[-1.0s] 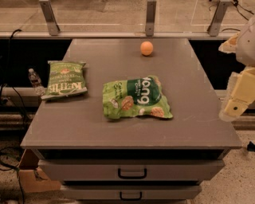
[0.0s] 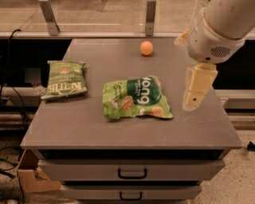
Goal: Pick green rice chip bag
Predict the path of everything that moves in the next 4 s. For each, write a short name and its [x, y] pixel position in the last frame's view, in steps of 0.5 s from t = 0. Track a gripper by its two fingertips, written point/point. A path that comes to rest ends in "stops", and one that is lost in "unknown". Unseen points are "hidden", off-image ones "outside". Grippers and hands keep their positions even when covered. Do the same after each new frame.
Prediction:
green rice chip bag: [137, 98] [137, 98] [137, 98] [137, 98] [137, 98] [137, 98] [140, 95] [144, 91] [149, 87]
robot gripper: [189, 108]/[176, 42] [179, 108]/[165, 45] [169, 107]/[154, 47] [160, 106]/[145, 52] [152, 105]/[141, 63] [145, 104]/[138, 74] [146, 100]/[141, 76] [150, 94]/[148, 73] [155, 88]/[154, 71]

